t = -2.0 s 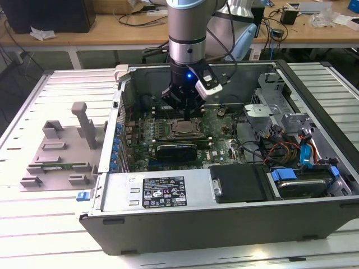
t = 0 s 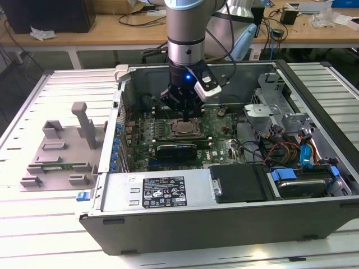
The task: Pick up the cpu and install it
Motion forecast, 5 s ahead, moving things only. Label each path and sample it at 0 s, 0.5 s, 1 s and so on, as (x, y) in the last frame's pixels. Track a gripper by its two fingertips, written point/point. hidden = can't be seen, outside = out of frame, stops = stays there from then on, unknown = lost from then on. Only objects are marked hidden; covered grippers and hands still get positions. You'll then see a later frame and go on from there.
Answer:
gripper: (185, 121)/(185, 121) (177, 121)/(177, 121) (173, 121)/(173, 121) (173, 116)/(172, 116) (173, 111)/(172, 111) (172, 111)/(172, 111) (166, 111)/(165, 111) (159, 111)/(159, 111) (159, 109)/(159, 109) (157, 107)/(157, 107) (156, 104)/(156, 104)

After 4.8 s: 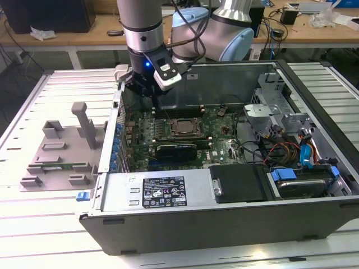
thin metal CPU socket lever: (167, 113) (167, 113) (167, 113) (168, 112) (174, 112) (180, 113) stops
gripper: (156, 105)/(156, 105) (156, 103)/(156, 103) (157, 104)/(156, 104) (161, 105)/(160, 105) (168, 106)/(167, 106) (176, 106)/(175, 106) (176, 108)/(176, 108) (179, 111)/(179, 111) (182, 112)/(182, 112) stops

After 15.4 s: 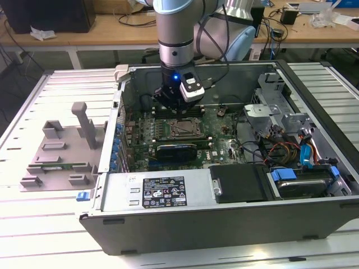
gripper: (181, 119)/(181, 119) (184, 119)/(184, 119) (186, 121)/(185, 121) (186, 124)/(186, 124) (186, 122)/(186, 122) (186, 119)/(186, 119) (186, 119)/(186, 119) (186, 119)/(186, 119) (186, 119)/(186, 119) (187, 121)/(186, 121) (187, 125)/(187, 125)

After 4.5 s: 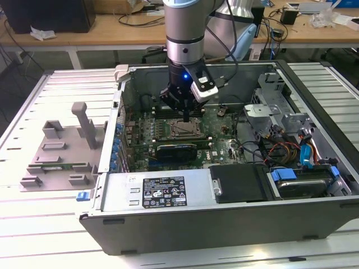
gripper: (187, 121)/(186, 121) (187, 125)/(187, 125) (187, 128)/(187, 128) (186, 130)/(186, 130) (183, 132)/(183, 132) (179, 135)/(179, 135) (176, 136)/(176, 136) (174, 137)/(174, 137) stops

